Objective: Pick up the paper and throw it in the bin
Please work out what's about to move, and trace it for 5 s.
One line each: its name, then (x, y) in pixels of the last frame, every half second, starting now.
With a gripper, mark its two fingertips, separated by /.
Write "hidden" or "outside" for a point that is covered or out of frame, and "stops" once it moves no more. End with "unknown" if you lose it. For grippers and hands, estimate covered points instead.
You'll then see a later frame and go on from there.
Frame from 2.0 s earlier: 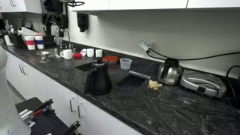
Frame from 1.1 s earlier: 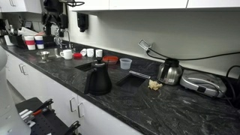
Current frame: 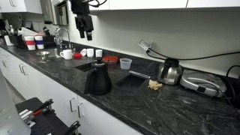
gripper: (90, 40)/(83, 38) (89, 40)/(82, 38) (102, 44)/(98, 41) (126, 55)/(124, 50) (125, 53)/(123, 48) (125, 56)/(125, 51) (136, 67)/(135, 61) (145, 73)/(145, 67) (145, 74)/(145, 67) (144, 85)/(145, 79) (151, 84)/(153, 78)

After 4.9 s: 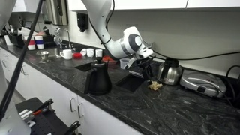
crumpled brown paper: (155, 85) (155, 85) (155, 85) (155, 85) (155, 84) (155, 85) (155, 83) (154, 80) (139, 67) (124, 57) (120, 58)
gripper: (151, 84)/(152, 78) (155, 85)/(156, 79) (156, 87)/(158, 80) (157, 87)/(158, 81) (158, 86)/(158, 84) (158, 85)/(158, 85) (159, 85)/(159, 85) (158, 81)/(158, 81) (145, 69)/(145, 69) (126, 57)/(126, 57) (124, 61)/(124, 61)

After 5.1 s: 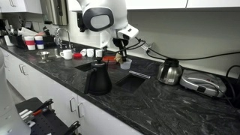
crumpled brown paper: (120, 58) (119, 58) (109, 48) (94, 43) (92, 42) (84, 41) (76, 46) (74, 54) hidden hidden hidden
gripper: (124, 61)/(124, 61) (124, 61)/(124, 61) (114, 49)/(114, 49) (99, 45)/(99, 45) (98, 44)/(98, 44) (88, 43)/(88, 43) (82, 47)/(82, 47) (78, 54)/(78, 54) (83, 60)/(83, 60) (90, 61)/(90, 61) (94, 60)/(90, 58)

